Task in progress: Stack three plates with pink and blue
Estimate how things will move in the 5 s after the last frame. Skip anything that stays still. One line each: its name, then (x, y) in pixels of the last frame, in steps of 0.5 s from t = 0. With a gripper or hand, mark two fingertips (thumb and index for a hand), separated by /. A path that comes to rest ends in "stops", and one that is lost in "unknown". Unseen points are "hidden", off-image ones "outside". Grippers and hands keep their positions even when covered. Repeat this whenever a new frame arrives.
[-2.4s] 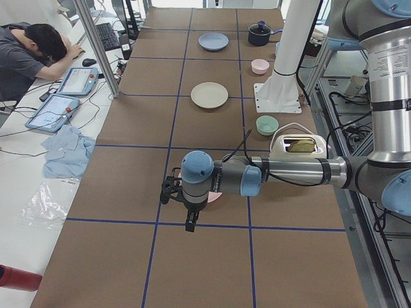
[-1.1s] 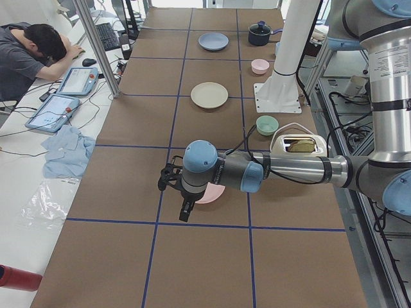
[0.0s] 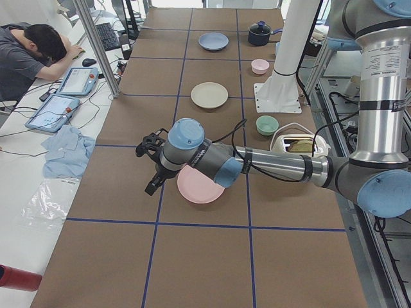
pink plate: (200, 182) (200, 182) (200, 182) (200, 182) (200, 182) (202, 179) (202, 164) (200, 128) (200, 103) (205, 93) (208, 91)
robot's left gripper: (150, 191)/(166, 174) (159, 206)/(173, 188) (178, 216)/(189, 197) (188, 214)/(195, 196) (194, 209)/(199, 192) (198, 202)/(199, 198) (199, 188)/(199, 187) (193, 151)/(193, 150) (196, 112)/(196, 112) (205, 101)/(205, 100) (207, 103)/(207, 98)
robot's right gripper: (201, 3)/outside (200, 10)/(196, 5) (199, 13)/(196, 8) stops

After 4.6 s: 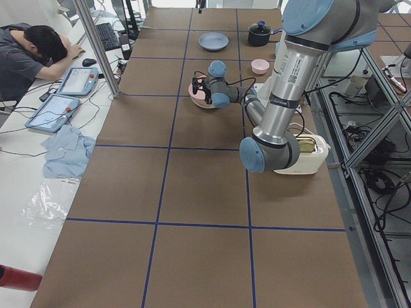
blue plate: (213, 41) (213, 41) (213, 41) (213, 41) (213, 41) (214, 42) (214, 42) (212, 43) (202, 47) (200, 57) (205, 73)
robot's left gripper: (206, 100)/(206, 100) (207, 104)/(207, 96) (199, 105)/(202, 92) (174, 128)/(185, 116) (163, 150)/(177, 139) (164, 152)/(178, 140) stops
robot's right gripper: (200, 13)/(196, 8) (200, 14)/(196, 8) (200, 16)/(198, 11) (206, 25)/(204, 20) (210, 32)/(209, 27) (212, 34)/(211, 30) (212, 35)/(212, 34) (207, 36)/(207, 36) (198, 41)/(198, 41) (198, 58)/(198, 58) (207, 72)/(207, 72)

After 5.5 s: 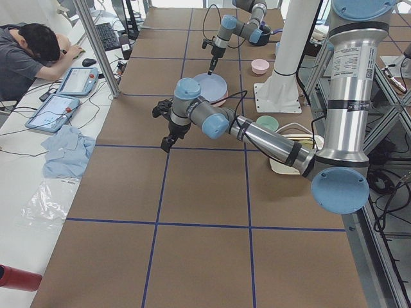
human hand on the left: outside outside (51, 56)/(53, 62) (55, 57)/(58, 63) (58, 59)/(63, 64) stops
robot's left gripper: (167, 151)/(180, 139) (167, 151)/(180, 139) (167, 155)/(180, 143) (165, 183)/(176, 167) (167, 219)/(179, 198) (191, 241)/(199, 217) (195, 239)/(200, 214) (191, 227)/(195, 203) (188, 223)/(193, 201) stops
robot's right gripper: (209, 75)/(209, 74) (210, 76)/(211, 73) (200, 60)/(200, 53) (191, 31)/(188, 24) (202, 12)/(199, 6) (211, 7)/(209, 1) stops

